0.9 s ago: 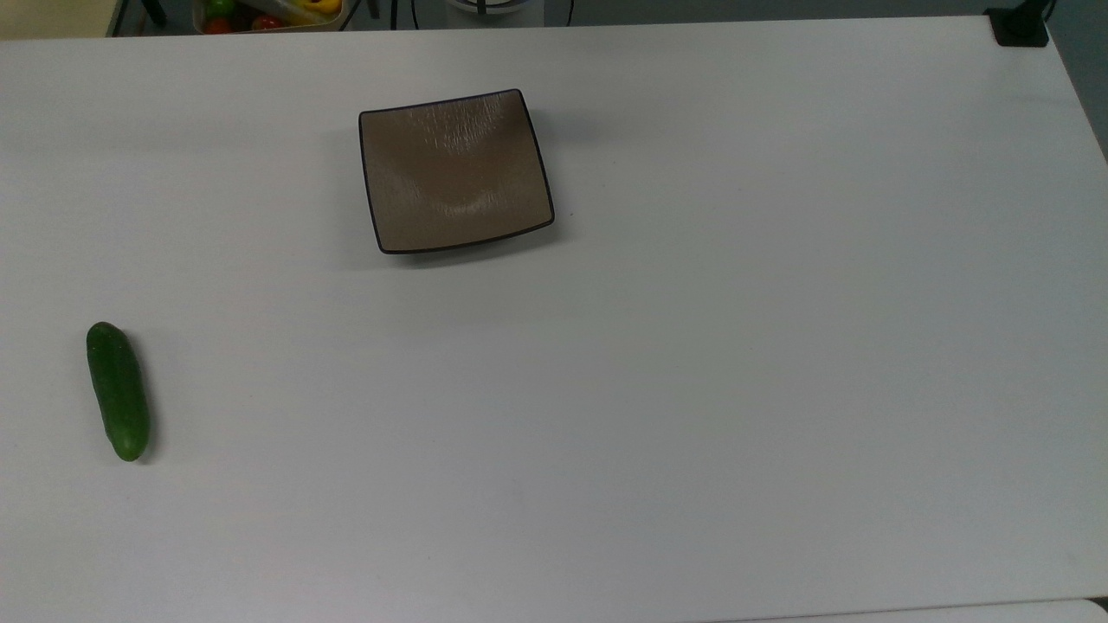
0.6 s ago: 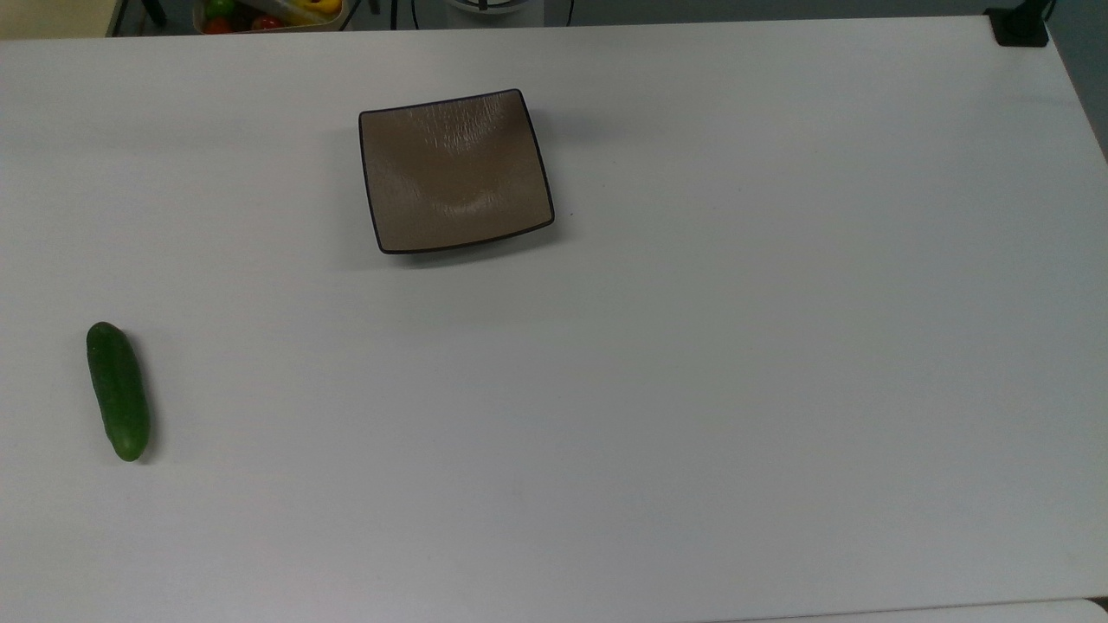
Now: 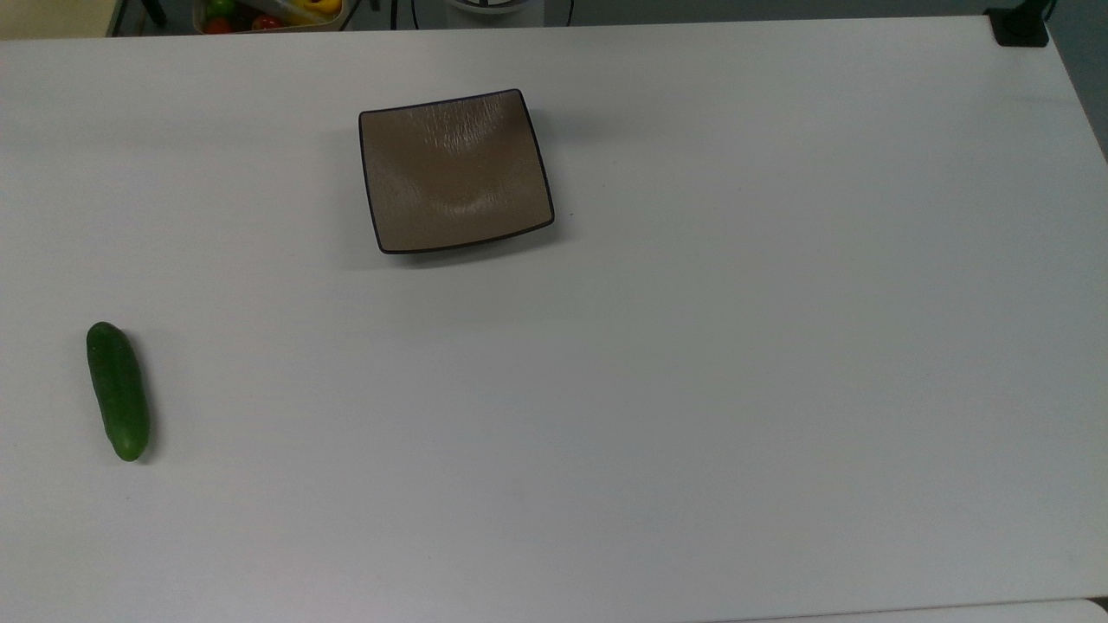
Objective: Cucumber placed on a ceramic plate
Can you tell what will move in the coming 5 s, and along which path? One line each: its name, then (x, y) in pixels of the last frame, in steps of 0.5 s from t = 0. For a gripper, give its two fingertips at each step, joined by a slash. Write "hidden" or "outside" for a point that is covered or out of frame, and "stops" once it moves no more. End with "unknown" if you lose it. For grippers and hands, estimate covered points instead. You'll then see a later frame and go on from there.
green cucumber: (118, 391) (118, 391) (118, 391) (118, 391) (118, 391) (118, 391) (118, 391) (118, 391) (116, 394) (97, 387) (120, 290)
gripper: (380, 2)/outside (378, 7)/(475, 1) (290, 53)/(386, 35) (161, 160)/(267, 154) (76, 271)/(180, 276) (74, 348)/(168, 355) (66, 373)/(154, 384) (78, 386)/(161, 397) (96, 396)/(146, 403) (82, 393)/(127, 399) (92, 294)/(144, 297)

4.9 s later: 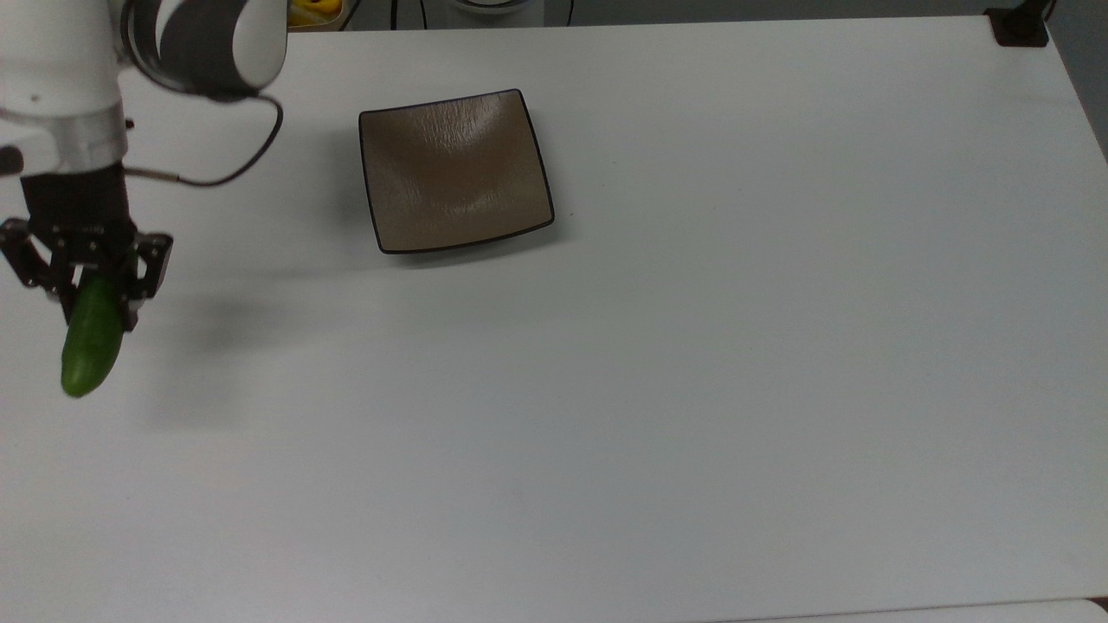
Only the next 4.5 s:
green cucumber: (95, 318) (204, 192) (313, 90) (404, 96) (432, 148) (447, 168) stops
gripper: (78, 323)/(128, 327) (179, 179)/(230, 177) (289, 79)/(337, 70) (380, 86)/(422, 75) (408, 154)/(446, 147) (431, 168)/(467, 160) (418, 166)/(476, 155) (395, 104)/(477, 88) outside (351, 1)/(452, 1)

